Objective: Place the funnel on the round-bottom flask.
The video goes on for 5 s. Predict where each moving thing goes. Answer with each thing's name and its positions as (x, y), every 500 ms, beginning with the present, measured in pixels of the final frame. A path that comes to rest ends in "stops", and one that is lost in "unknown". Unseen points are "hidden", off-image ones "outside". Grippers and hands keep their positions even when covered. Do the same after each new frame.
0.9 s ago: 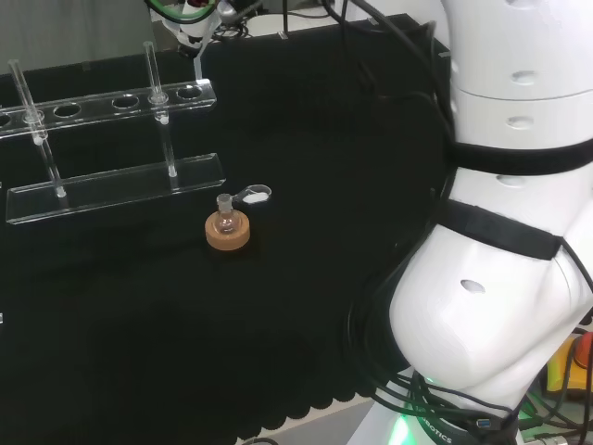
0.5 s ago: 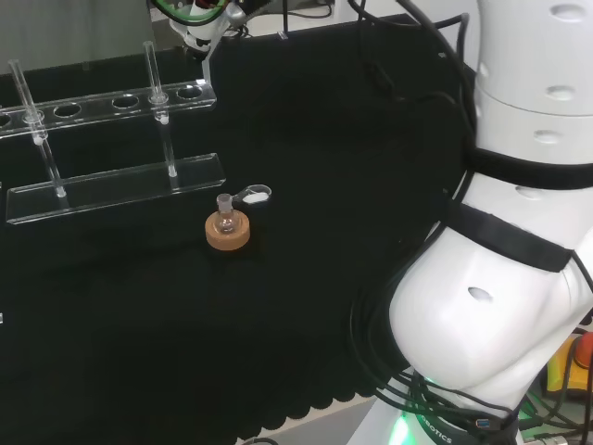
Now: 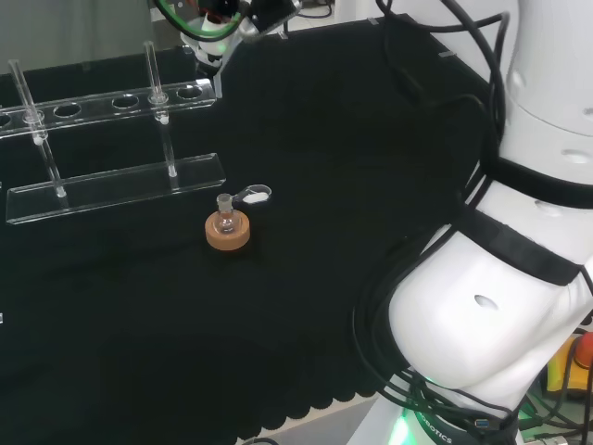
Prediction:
translucent plastic funnel: (212, 49) (223, 84) (229, 115) (221, 117) (219, 119) (224, 125) (219, 139) (220, 149) (222, 154) (218, 158) (215, 161)
robot's hand: (219, 45) (235, 84) (236, 113) (233, 124) (225, 115) (235, 124) (220, 139) (227, 147) (227, 152) (222, 156) (219, 157)

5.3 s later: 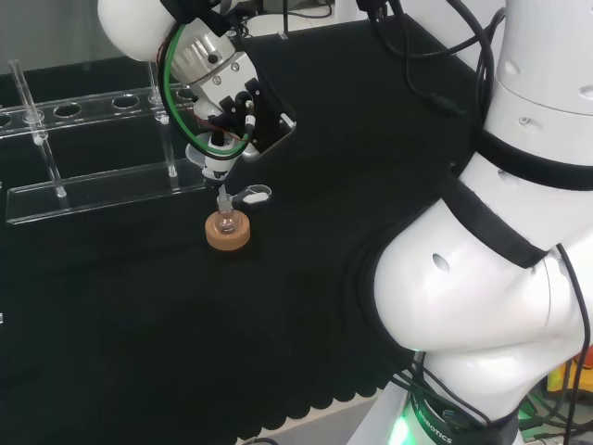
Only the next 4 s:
translucent plastic funnel: (215, 161) (216, 164) (216, 168) (216, 172) (217, 175) (218, 178) stops
robot's hand: (220, 157) (220, 159) (221, 163) (221, 166) (221, 169) (222, 174) (209, 168) (207, 164) (209, 147)

